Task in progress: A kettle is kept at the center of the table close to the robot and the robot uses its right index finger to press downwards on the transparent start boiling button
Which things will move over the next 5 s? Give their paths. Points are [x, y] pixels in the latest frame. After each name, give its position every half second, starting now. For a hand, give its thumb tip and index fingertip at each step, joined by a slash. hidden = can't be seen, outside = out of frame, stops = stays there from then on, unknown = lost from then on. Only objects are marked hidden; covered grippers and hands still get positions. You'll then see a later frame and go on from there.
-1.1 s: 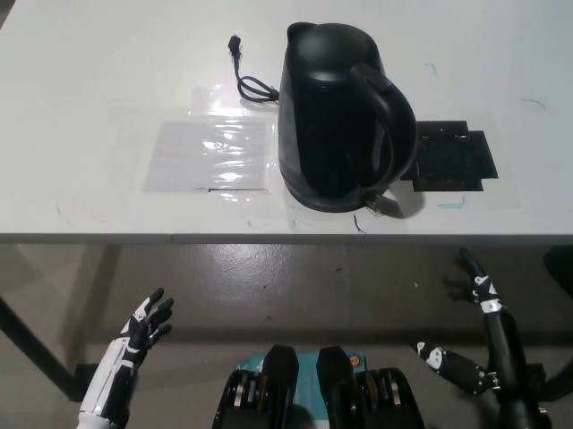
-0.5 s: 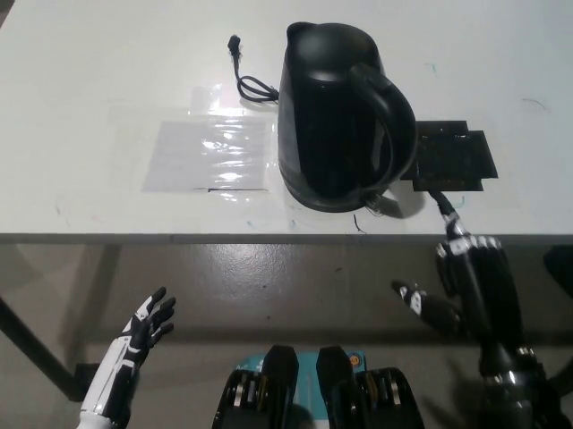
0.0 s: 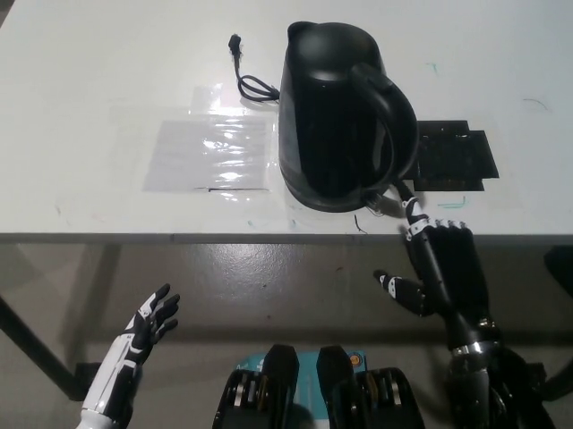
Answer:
left robot hand: [167, 286]/[177, 297] [168, 284]/[178, 294] [168, 283]/[178, 293] [168, 283]/[178, 292] [168, 282]/[178, 292] [169, 279]/[179, 288] [169, 278]/[179, 288] [169, 277]/[179, 287] stops
right robot hand: [375, 273]/[396, 181] [377, 291]/[383, 196] [379, 288]/[385, 195] [379, 283]/[386, 191] [378, 284]/[382, 194] [377, 283]/[378, 196] [376, 283]/[377, 195] [379, 282]/[379, 195] [382, 289]/[376, 202] [380, 280]/[379, 195] [374, 261]/[390, 174]

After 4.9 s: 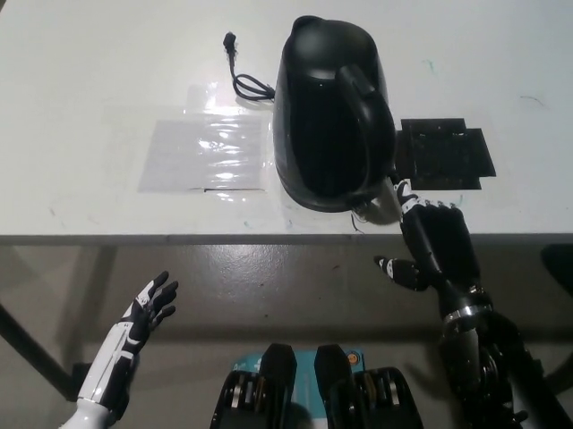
right robot hand: [375, 259]/[391, 173] [371, 267]/[384, 178] [364, 302]/[365, 211] [360, 316]/[354, 224] [357, 302]/[350, 211] [359, 296]/[352, 210] [361, 292]/[353, 209] [359, 293]/[354, 211] [361, 309]/[371, 229] [396, 368]/[421, 273] [430, 380]/[480, 288]

